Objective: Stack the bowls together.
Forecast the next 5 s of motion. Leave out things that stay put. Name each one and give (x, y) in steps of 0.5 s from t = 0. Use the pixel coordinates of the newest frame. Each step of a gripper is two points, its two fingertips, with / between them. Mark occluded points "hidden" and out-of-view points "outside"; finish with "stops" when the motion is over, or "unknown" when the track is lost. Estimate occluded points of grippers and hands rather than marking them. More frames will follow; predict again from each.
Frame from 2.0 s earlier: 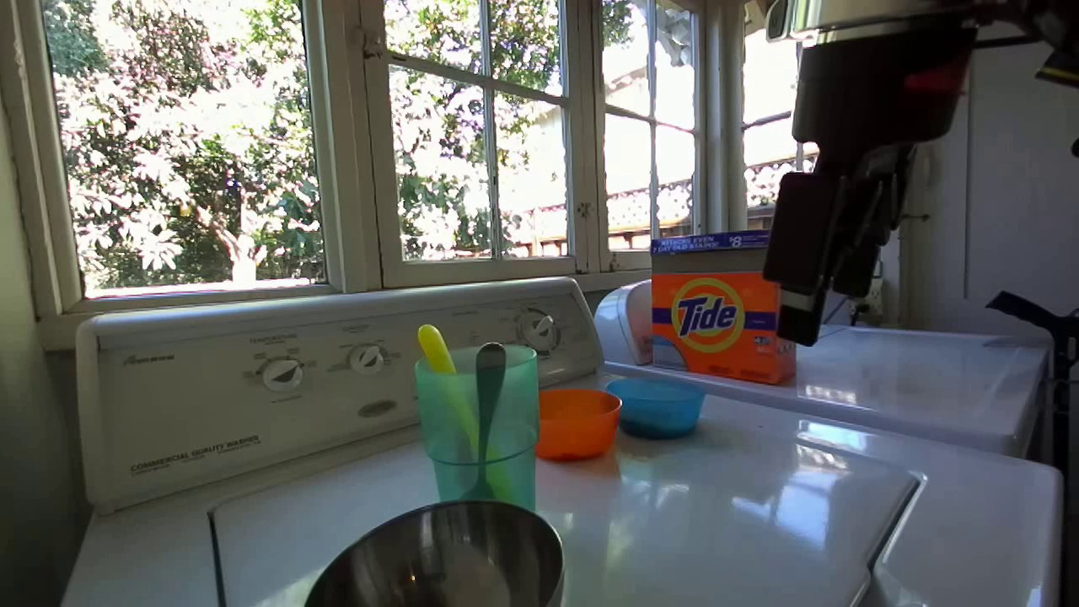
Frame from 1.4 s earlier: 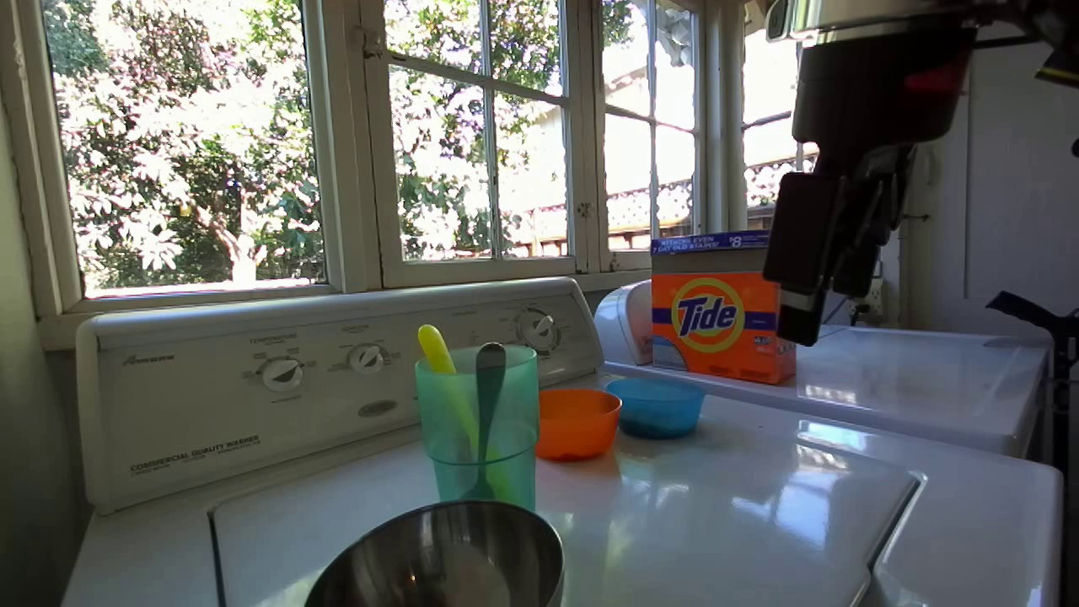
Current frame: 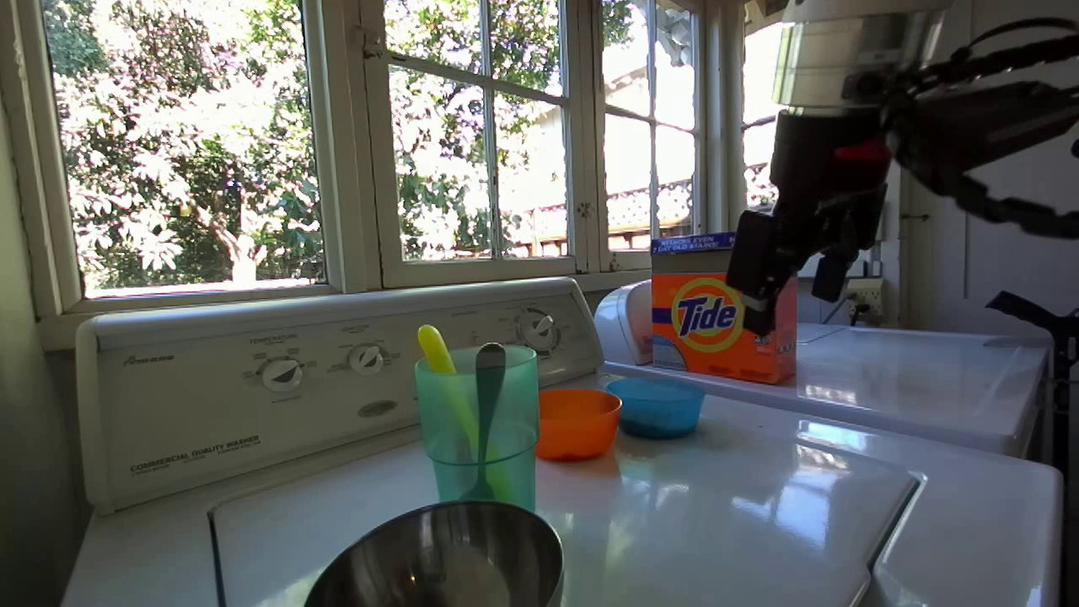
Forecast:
orange plastic bowl: (573, 423) (573, 423) (573, 423) (573, 423) (573, 423) (573, 423) (573, 423) (573, 423) (575, 422) (584, 410) (563, 359)
blue plastic bowl: (656, 406) (656, 406) (656, 406) (656, 406) (656, 406) (656, 406) (656, 406) (656, 406) (659, 406) (678, 405) (678, 405)
gripper: (819, 299)/(758, 331) (772, 329)/(706, 353) (747, 339)/(682, 361) (689, 346)/(629, 367) (634, 371)/(585, 397) (588, 369)/(557, 394) (607, 383)/(593, 421) (597, 407)/(589, 451) (582, 433)/(579, 452) (577, 433)/(576, 435) (553, 380)/(552, 382)

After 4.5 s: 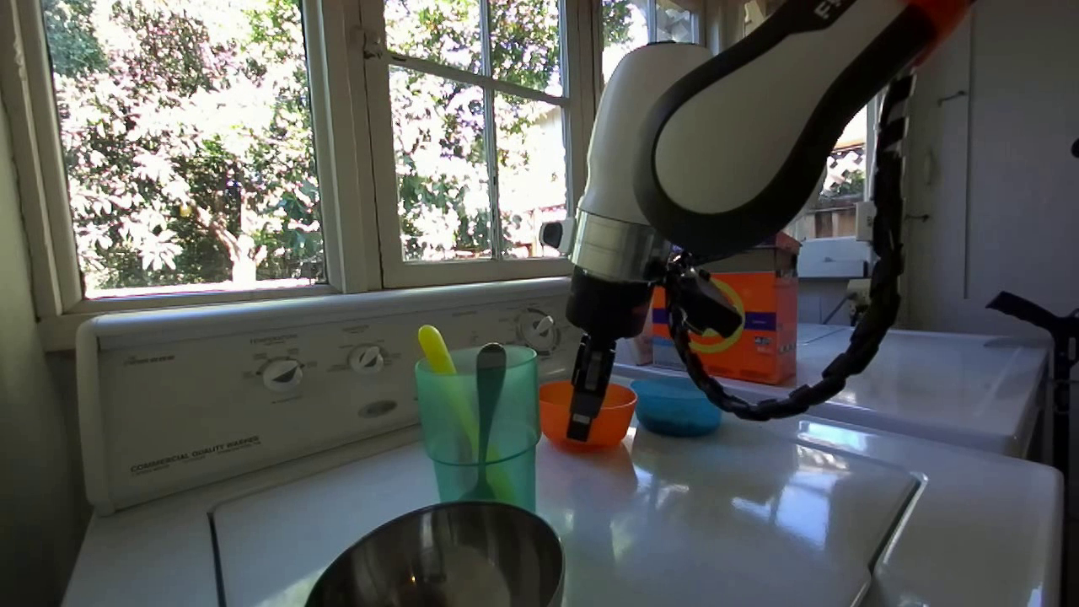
orange plastic bowl: (585, 413) (564, 363) (638, 321) (729, 343) (744, 357) (710, 346) (684, 360) (675, 369) (674, 393) stops
gripper: (578, 435)/(577, 437) (553, 385)/(552, 387) (618, 334)/(617, 336) (701, 354)/(700, 356) (715, 369)/(714, 370) (676, 357)/(675, 358) (651, 376)/(650, 377) (644, 386)/(642, 387) (652, 383)/(636, 395) (638, 348)/(603, 375) (665, 313)/(640, 340)

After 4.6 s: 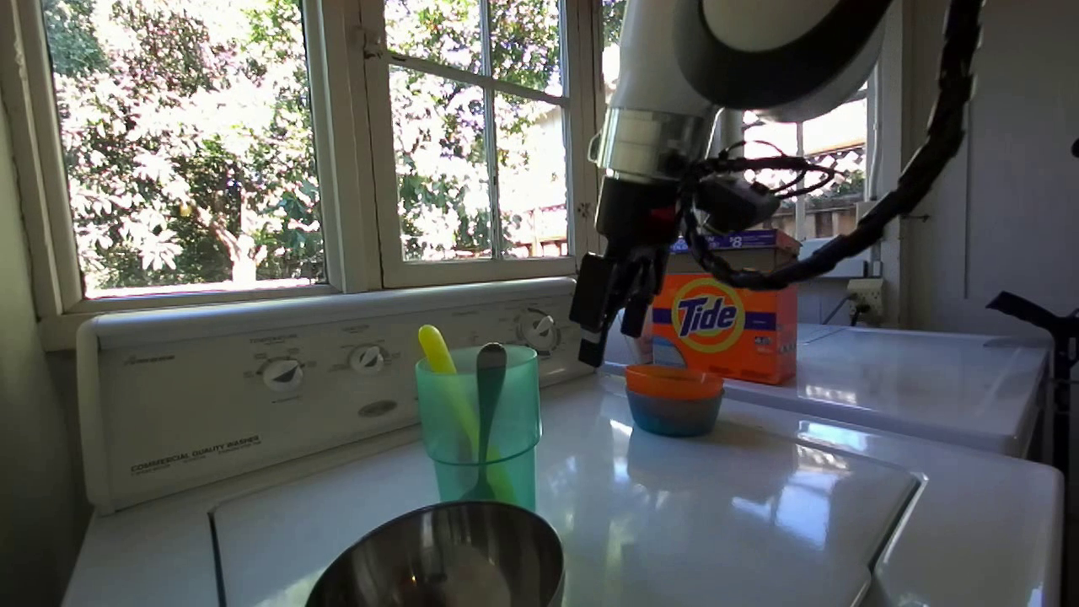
stainless steel bowl: (435, 587) (435, 587) (435, 587) (435, 587) (435, 587) (435, 587) (435, 587) (435, 587) (449, 584) (510, 567) (719, 493)
gripper: (629, 336)/(592, 364) (685, 309)/(663, 335) (691, 332)/(648, 341) (636, 398)/(551, 409) (673, 431)/(585, 456) (672, 456)/(583, 509) (596, 478)/(492, 548) (579, 545)/(522, 592) (540, 561)/(531, 568) (572, 538)/(567, 541) (801, 420)/(798, 422)

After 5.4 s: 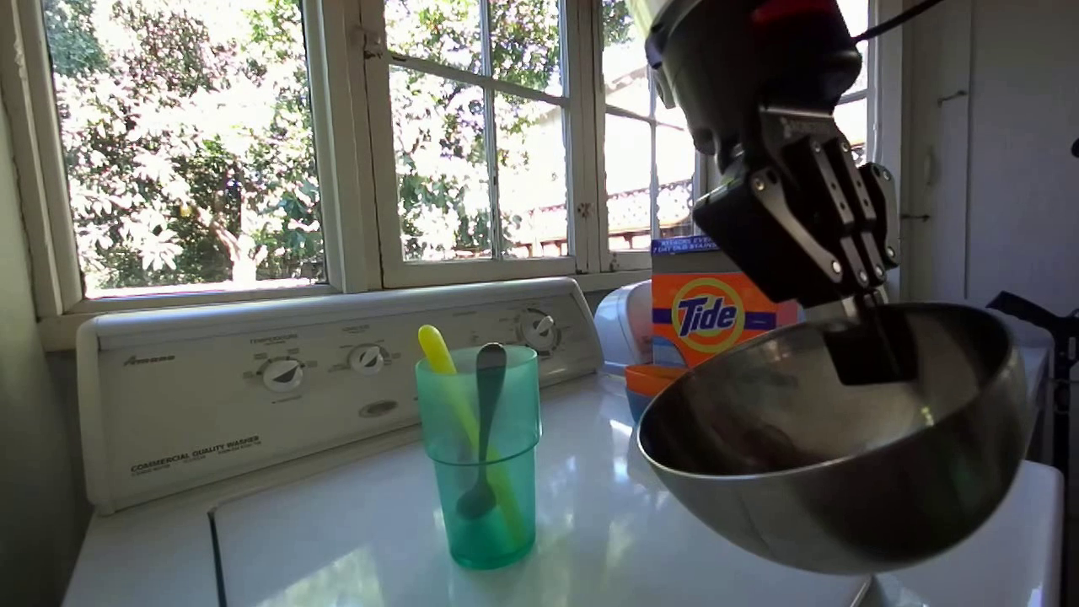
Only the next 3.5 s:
stainless steel bowl: (836, 438) (756, 397) (738, 329) (713, 311) (691, 329) (685, 363) (685, 373) (685, 373)
gripper: (875, 376)/(872, 378) (824, 366)/(820, 367) (814, 314)/(810, 314) (780, 308)/(776, 308) (747, 333)/(743, 332) (738, 368)/(735, 367) (734, 343)/(694, 336) (764, 269)/(671, 258)

